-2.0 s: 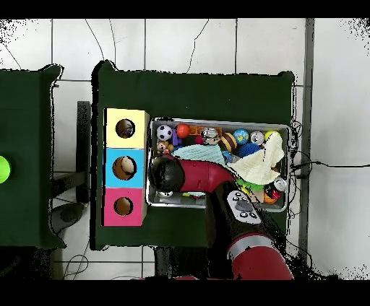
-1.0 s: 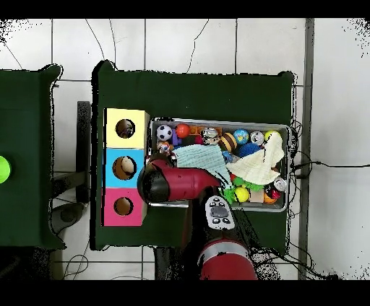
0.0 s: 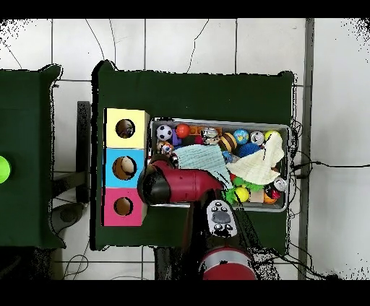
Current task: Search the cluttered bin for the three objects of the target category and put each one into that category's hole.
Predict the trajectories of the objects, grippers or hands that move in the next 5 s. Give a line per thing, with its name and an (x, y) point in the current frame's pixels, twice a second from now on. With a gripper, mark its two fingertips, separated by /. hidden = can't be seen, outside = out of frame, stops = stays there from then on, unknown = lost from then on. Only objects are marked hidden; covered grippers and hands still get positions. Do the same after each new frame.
multicolored rope toy: (166, 157) (170, 161) (167, 162) (142, 163) (125, 163) (127, 156) (131, 141) (130, 129) (126, 124) stops
gripper: (165, 152)/(165, 152) (170, 159)/(170, 159) (172, 160)/(172, 160) (148, 159)/(148, 159) (124, 163)/(124, 163) (128, 155)/(128, 155) (133, 140)/(133, 140) (132, 127)/(132, 127) (125, 120)/(125, 120) (123, 119)/(123, 119) (122, 118)/(124, 118)

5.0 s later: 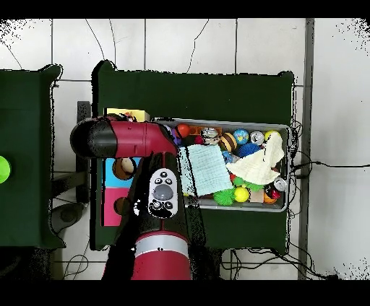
gripper: (122, 118)/(124, 118) (116, 118)/(129, 117) (116, 118)/(128, 117) (118, 119)/(131, 118) (113, 122)/(128, 122) (109, 120)/(125, 120) (119, 128)/(119, 128) (122, 129)/(122, 129) (128, 123)/(128, 123) (132, 126)/(132, 126) (127, 131)/(127, 131)

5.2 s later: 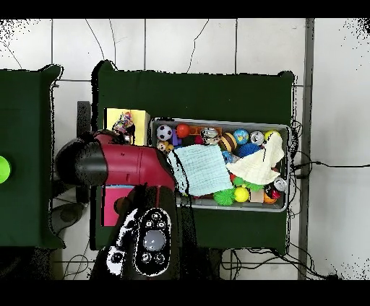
multicolored rope toy: (123, 124) (123, 124) (123, 124) (124, 125) (125, 127) hidden hidden hidden hidden hidden (129, 128)
gripper: (118, 132)/(118, 132) (111, 133)/(111, 133) (115, 130)/(115, 130) (121, 130)/(121, 130) (131, 125)/(131, 125) (137, 117)/(137, 117) (136, 117)/(136, 117) (134, 118)/(136, 118) (135, 119)/(135, 119) (134, 124)/(134, 124) (127, 136)/(127, 136)

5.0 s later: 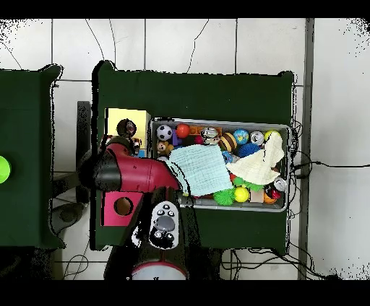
gripper: (129, 134)/(129, 134) (123, 131)/(123, 131) (150, 125)/(150, 125) (192, 139)/(192, 139) (183, 149)/(190, 149) (174, 147)/(186, 148) (177, 142)/(189, 143) (202, 146)/(213, 148) (199, 157)/(211, 158) (195, 160)/(207, 160) (210, 152)/(222, 152)

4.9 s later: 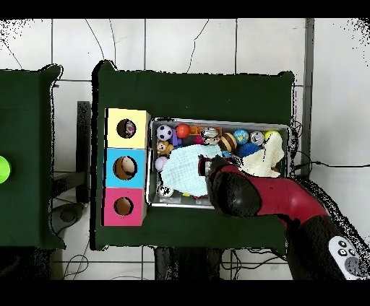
gripper: (202, 157)/(215, 157) (217, 145)/(229, 144) (224, 126)/(236, 124) (227, 113)/(238, 109) (234, 109)/(245, 104) (238, 110)/(249, 105) (248, 115)/(258, 110) (268, 113)/(279, 108) (275, 113)/(287, 107) (269, 119)/(280, 113) (259, 127)/(270, 121)

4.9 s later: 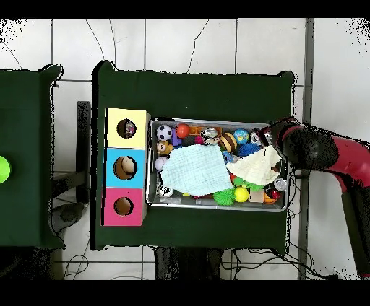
gripper: (260, 126)/(270, 121) (248, 131)/(258, 126) (243, 134)/(253, 128) (246, 137)/(256, 132) (258, 150)/(268, 145) (260, 157)/(270, 152) (256, 159)/(266, 154) (254, 158)/(263, 153) (259, 161)/(269, 156) (262, 162)/(271, 157) (266, 160)/(275, 155)

